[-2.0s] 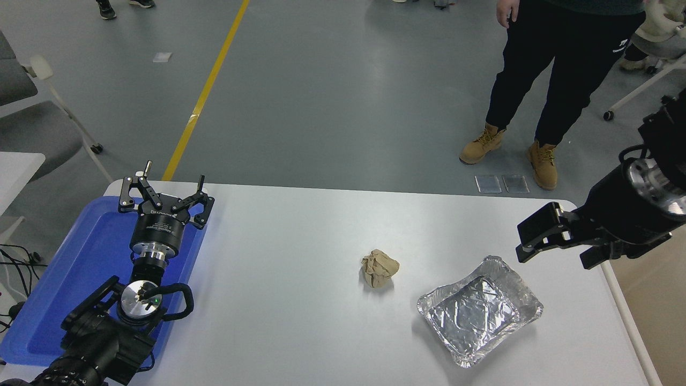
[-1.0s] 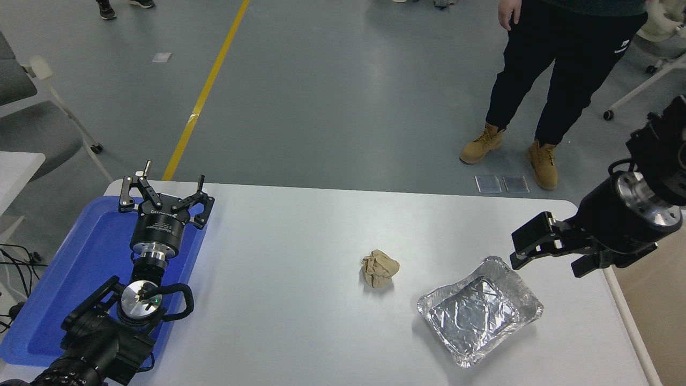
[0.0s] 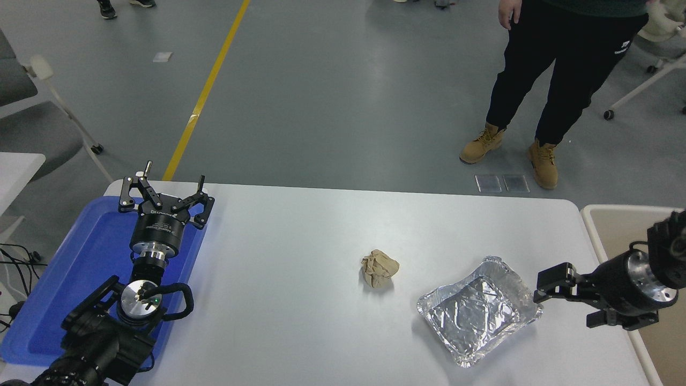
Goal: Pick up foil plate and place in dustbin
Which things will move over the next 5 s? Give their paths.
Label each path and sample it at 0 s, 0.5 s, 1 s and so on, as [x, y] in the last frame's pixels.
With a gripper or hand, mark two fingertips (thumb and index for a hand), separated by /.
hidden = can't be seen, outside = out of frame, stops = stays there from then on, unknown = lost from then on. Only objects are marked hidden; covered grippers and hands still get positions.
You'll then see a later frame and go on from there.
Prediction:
silver foil tray: [479, 310] [479, 310] [479, 310] [478, 309] [469, 307] [468, 310] [493, 281] [513, 256] [536, 216] [549, 205] [593, 208]
human hand: [517, 21]/[509, 29] [508, 19]/[502, 27] [496, 20]/[490, 28] [506, 22]/[499, 30] [500, 22]/[494, 29] [502, 23]/[496, 29] [498, 19]/[491, 26] [494, 4]/[490, 10] outside outside outside
robot's right gripper: [541, 298]/[590, 321] [526, 307]/[570, 336] [492, 307]/[531, 336] [484, 321]/[506, 338] [490, 332]/[490, 332] [494, 327]/[494, 327] [519, 297]/[519, 297] [552, 260]/[552, 260] [576, 220]/[576, 220] [590, 206]/[590, 206] [630, 209]/[630, 209]

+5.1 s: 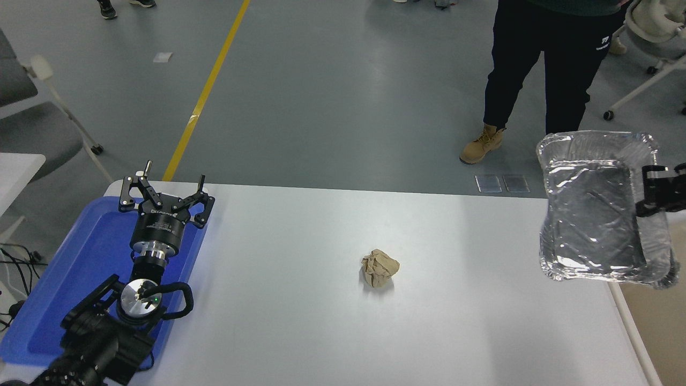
silver foil tray: [605, 209] [680, 207] [685, 231] [685, 257] [685, 269] [685, 283] hidden hidden hidden hidden hidden
robot's right gripper: [649, 209]/[649, 209] outside outside outside outside outside outside outside [671, 259]/outside [640, 249]/outside [582, 230]/[636, 224]

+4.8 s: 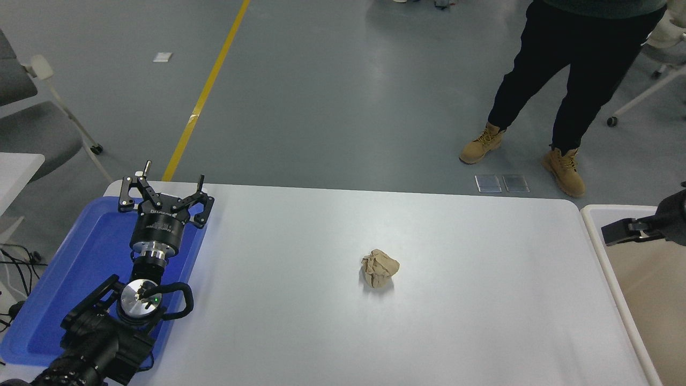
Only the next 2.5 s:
robot's right gripper: [613, 238]/[669, 235] [549, 222]/[602, 214] [504, 231]/[559, 224] [446, 226]/[502, 221] [452, 218]/[509, 215] [475, 225]/[538, 226]

